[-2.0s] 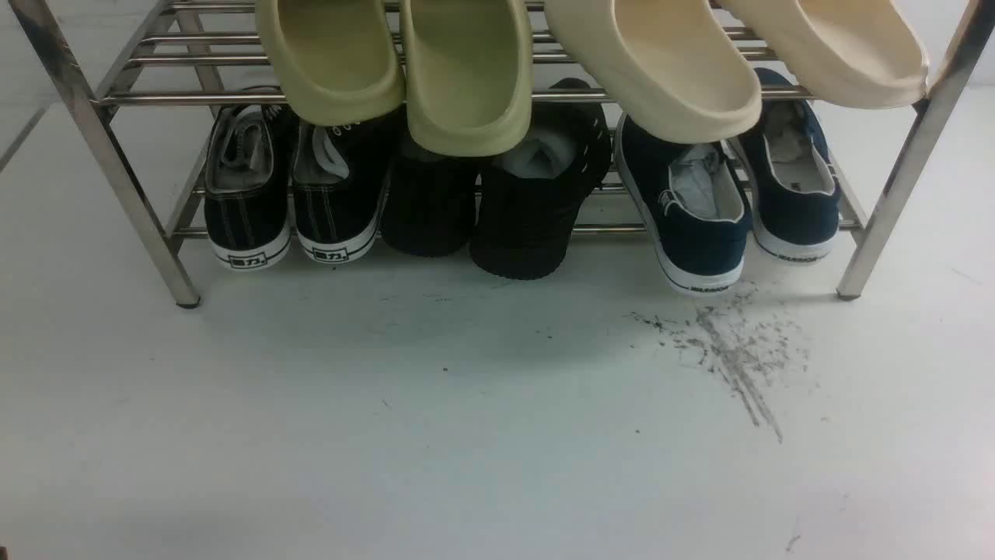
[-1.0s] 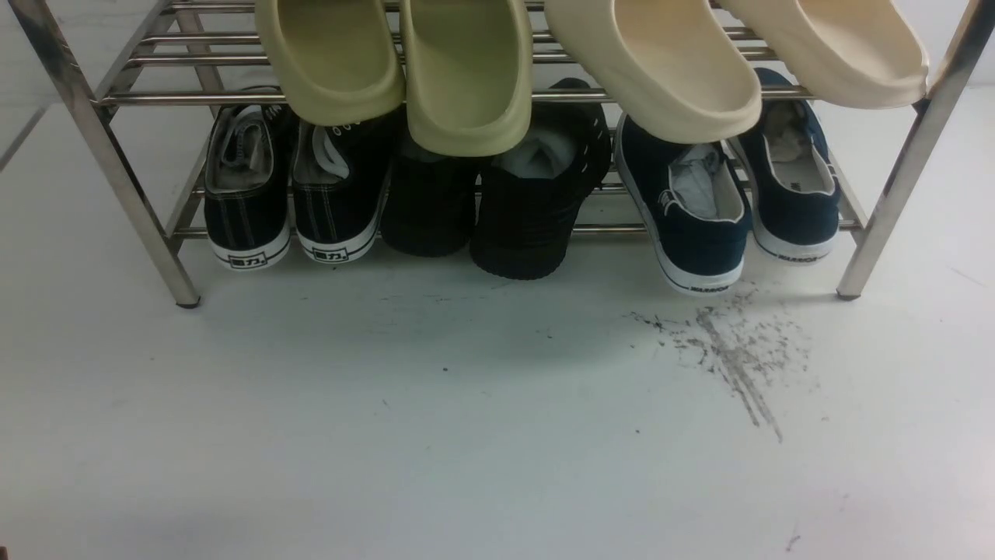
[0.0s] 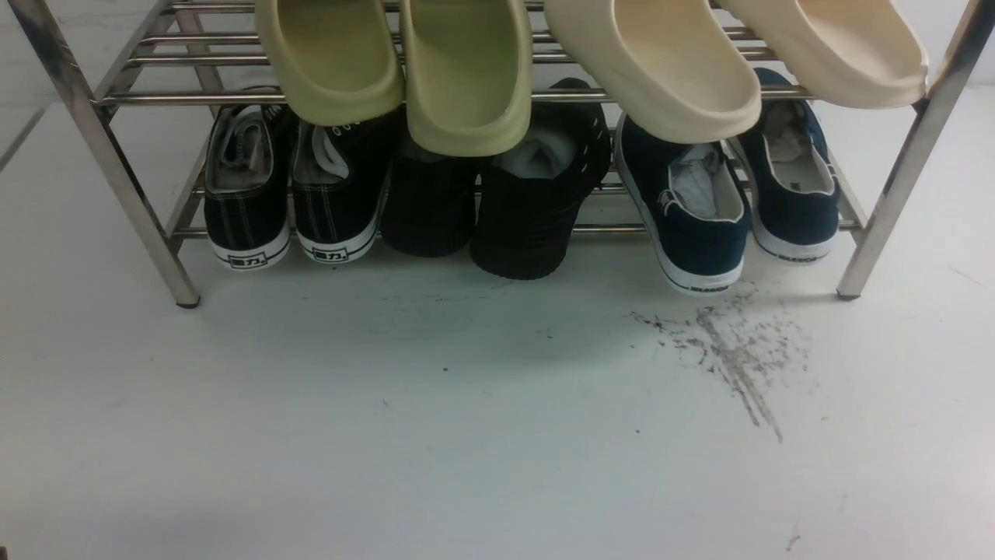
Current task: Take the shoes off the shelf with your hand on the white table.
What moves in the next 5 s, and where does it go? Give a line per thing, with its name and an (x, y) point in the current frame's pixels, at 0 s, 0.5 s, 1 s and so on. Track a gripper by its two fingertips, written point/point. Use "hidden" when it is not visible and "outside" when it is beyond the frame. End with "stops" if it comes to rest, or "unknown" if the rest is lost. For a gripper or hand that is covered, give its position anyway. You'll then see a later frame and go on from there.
navy slip-on shoe: (681, 194) (681, 194) (681, 194) (681, 194) (681, 194) (681, 194) (682, 196) (690, 204) (722, 218) (759, 235) (790, 338)
robot's right gripper: outside outside outside (914, 339)/(915, 340) (722, 281)/(748, 272) (646, 242)/(711, 210) (629, 261)/(683, 230) (672, 242)/(677, 239) (703, 224)/(709, 221) (747, 275)/(753, 272) (791, 430)/(798, 426)

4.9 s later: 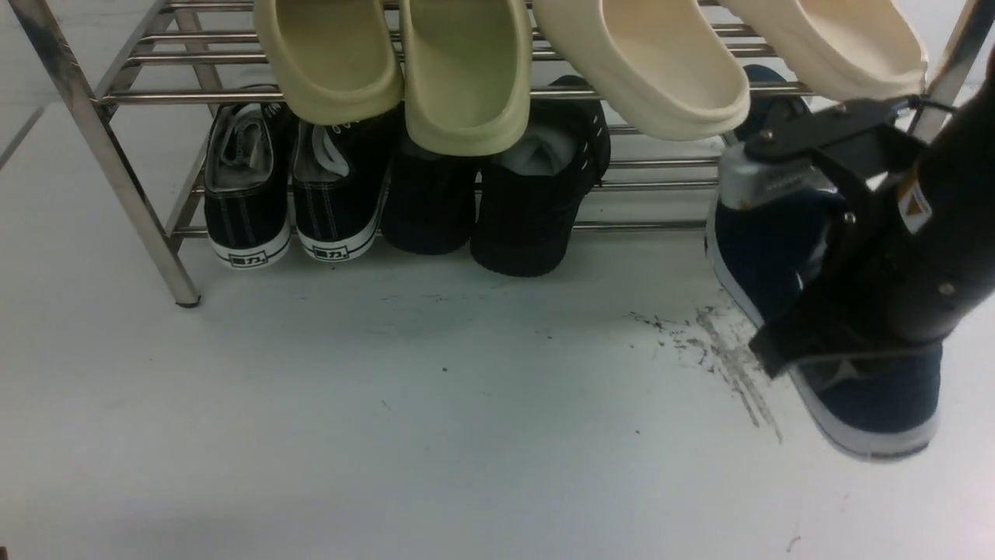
navy slip-on shoe: (822, 316) (662, 428) (605, 428) (547, 428) (514, 427) stops
robot's right gripper: (806, 366)/(813, 363) (619, 471)/(626, 469) (509, 457)/(517, 455) (451, 493)/(458, 490) (443, 500)/(481, 484) (436, 437)/(505, 373) (708, 229)/(708, 228) (798, 221)/(820, 218) (737, 209)/(812, 187) (735, 185)/(790, 168) (728, 203)/(780, 185)

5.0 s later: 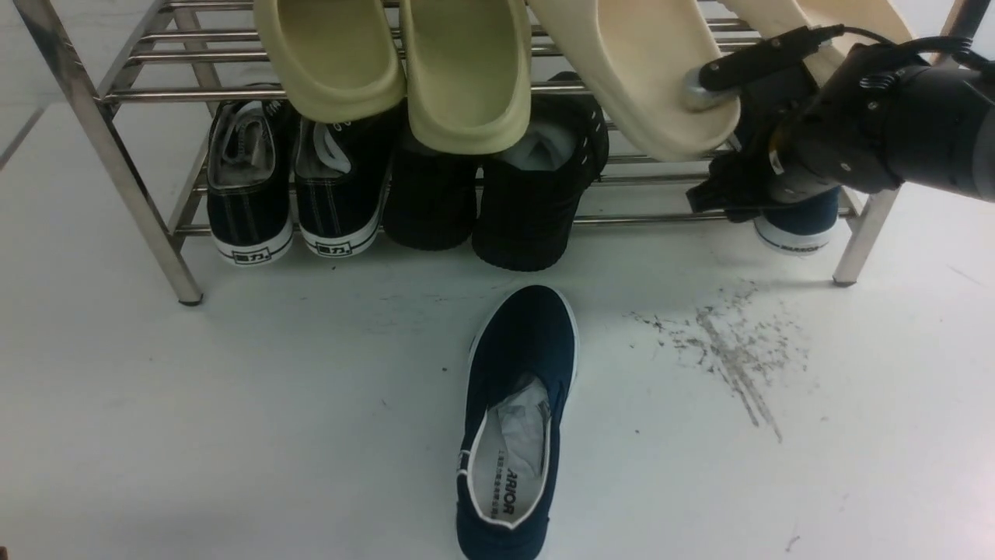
navy slip-on shoe: (785, 159) (785, 163) (822, 188) (873, 237) (903, 328) (804, 405) (743, 418) (693, 416) (643, 414) (634, 412) (634, 412)
cream slipper: (637, 65) (637, 70) (653, 81) (653, 76) stops
robot's right gripper: (728, 203)/(780, 185) (771, 195)/(777, 193) (820, 189)/(827, 187) (897, 212)/(906, 210) (943, 294)/(952, 293) (802, 407)/(810, 404) (676, 382)/(684, 379) (603, 438)/(610, 435) (566, 494)/(616, 473) (578, 454)/(658, 413) (638, 347)/(690, 320)

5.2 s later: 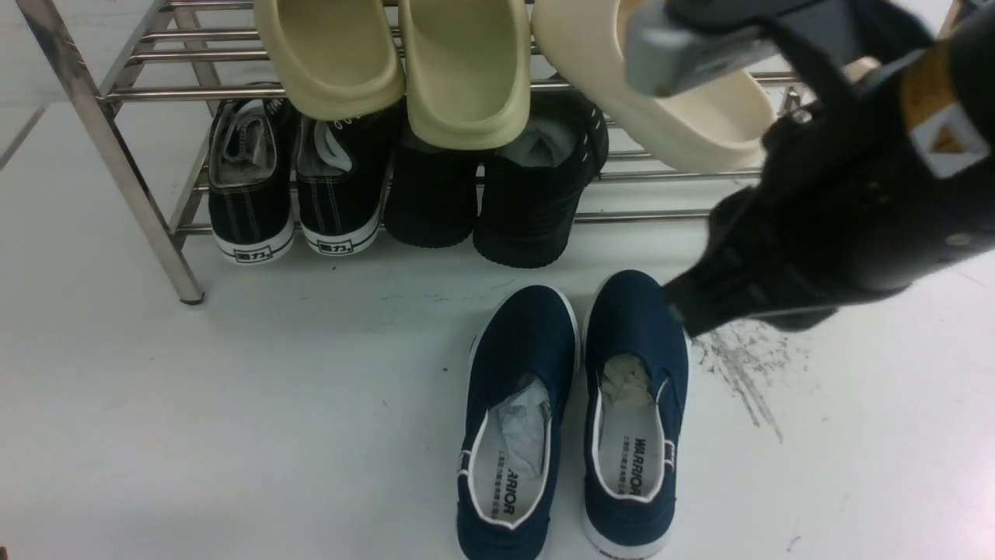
robot's right gripper: (704, 297)/(731, 283) (898, 303)/(898, 303) (796, 353)/(797, 353) (795, 360)/(797, 359) (959, 421)/(961, 419) outside outside outside stops

